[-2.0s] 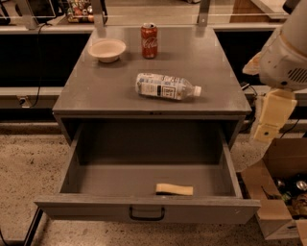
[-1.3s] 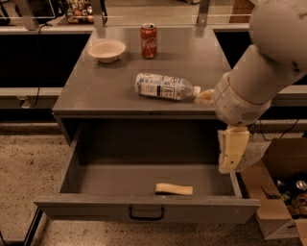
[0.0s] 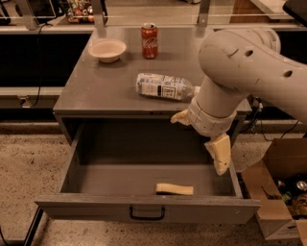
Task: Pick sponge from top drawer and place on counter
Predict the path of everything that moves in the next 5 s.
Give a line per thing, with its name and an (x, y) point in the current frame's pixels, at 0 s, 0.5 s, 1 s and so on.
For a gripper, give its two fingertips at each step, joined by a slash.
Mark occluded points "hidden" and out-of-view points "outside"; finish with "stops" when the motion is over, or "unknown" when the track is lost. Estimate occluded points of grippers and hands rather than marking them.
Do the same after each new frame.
robot gripper: (171, 121)/(220, 174) (166, 133)/(222, 177) (161, 146)/(223, 180) (160, 149)/(222, 181) (158, 152)/(222, 182) (156, 162)/(217, 186) (155, 170)/(215, 189) (153, 176)/(213, 191) (150, 181)/(210, 193) (150, 185)/(205, 195) (154, 190)/(197, 195)

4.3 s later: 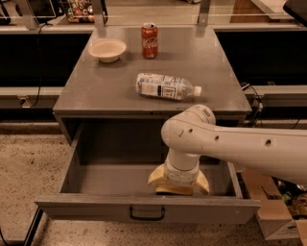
yellow and green sponge: (175, 190) (175, 191) (173, 191) (171, 184) (172, 170) (168, 143) (161, 114) (138, 83) (109, 56) (100, 58) (106, 63)
robot gripper: (148, 184)/(208, 195) (153, 189)/(199, 195) (153, 188)/(193, 194) (153, 178)/(191, 186) (153, 163)/(193, 172) (150, 137)/(190, 145) (140, 107)/(182, 114) (116, 73)/(161, 78) (87, 46)/(132, 52) (81, 51)/(120, 57) (90, 57)/(125, 61)

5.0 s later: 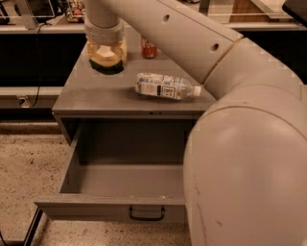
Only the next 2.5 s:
yellow and green sponge: (106, 63) (109, 67) (108, 66) (105, 71) (106, 88) (106, 88)
robot gripper: (90, 57)/(125, 61) (93, 61)/(127, 66) (91, 61)/(127, 67) (84, 59)/(129, 67) (74, 57)/(139, 69) (78, 55)/(143, 65)

